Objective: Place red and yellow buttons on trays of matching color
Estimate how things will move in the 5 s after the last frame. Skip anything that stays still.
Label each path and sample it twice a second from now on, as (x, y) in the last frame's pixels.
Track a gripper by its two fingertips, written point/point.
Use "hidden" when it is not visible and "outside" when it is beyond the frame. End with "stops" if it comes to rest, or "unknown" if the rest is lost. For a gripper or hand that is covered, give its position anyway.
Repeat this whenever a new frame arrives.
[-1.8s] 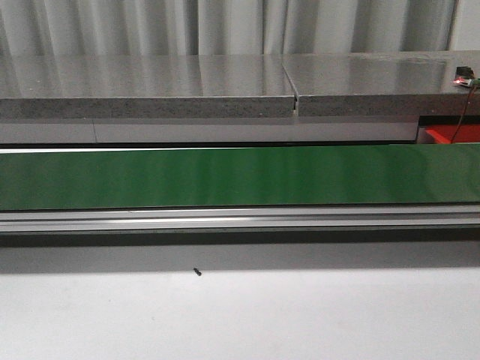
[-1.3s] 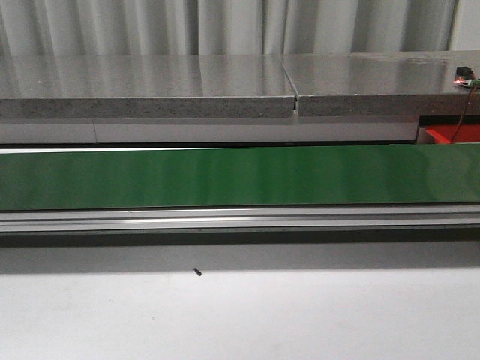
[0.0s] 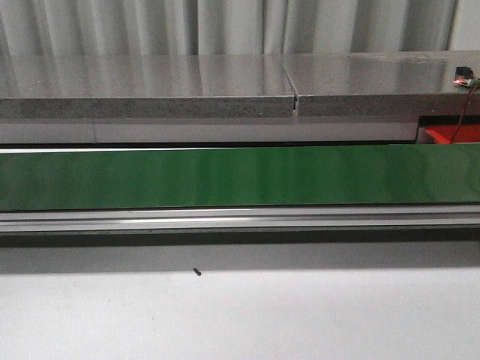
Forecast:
red mushroom button with yellow tab: hidden hidden hidden hidden hidden (3, 165) (14, 158) (34, 156) (58, 156) (82, 155) (105, 155)

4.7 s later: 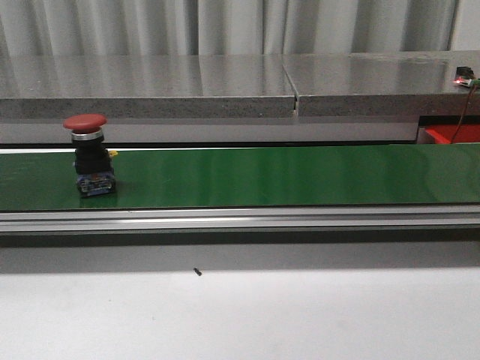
red mushroom button with yellow tab: (91, 155) (114, 155) (138, 155) (162, 154) (186, 154) (208, 153) (231, 153) (253, 152) (276, 152) (306, 143) hidden
red mushroom button with black body: hidden hidden hidden hidden hidden (2, 166) (8, 163) (20, 157) (42, 156) (67, 156) (91, 155)
robot's right gripper: outside outside outside outside outside outside outside (327, 48)/(384, 43) (271, 126)/(321, 117) (285, 128)/(312, 123) (379, 69)/(407, 68)

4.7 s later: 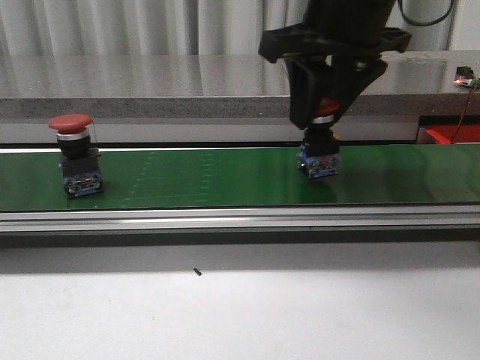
red mushroom button with black body: (78, 155) (101, 155) (124, 155) (148, 155) (171, 154) (193, 154) (217, 153) (241, 153) (266, 152) (289, 152) (309, 151)
robot's right gripper: (302, 117)/(329, 113) (443, 63)/(473, 64) outside outside outside outside outside (440, 29)/(478, 35) (363, 50)/(397, 50) (342, 110)/(369, 104) (313, 121)/(336, 114)

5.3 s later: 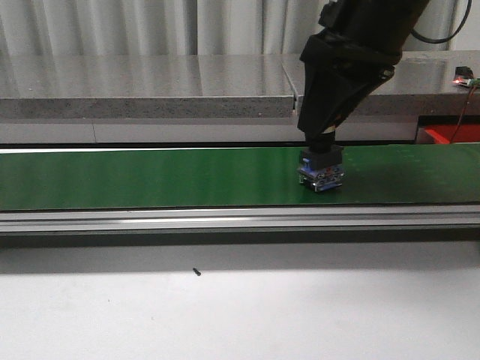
red mushroom button with black body: (321, 150) (383, 91) hidden hidden hidden hidden hidden hidden hidden hidden hidden
robot's right gripper: (311, 123)/(330, 117) (353, 76)/(374, 72) outside outside outside outside outside outside outside outside outside

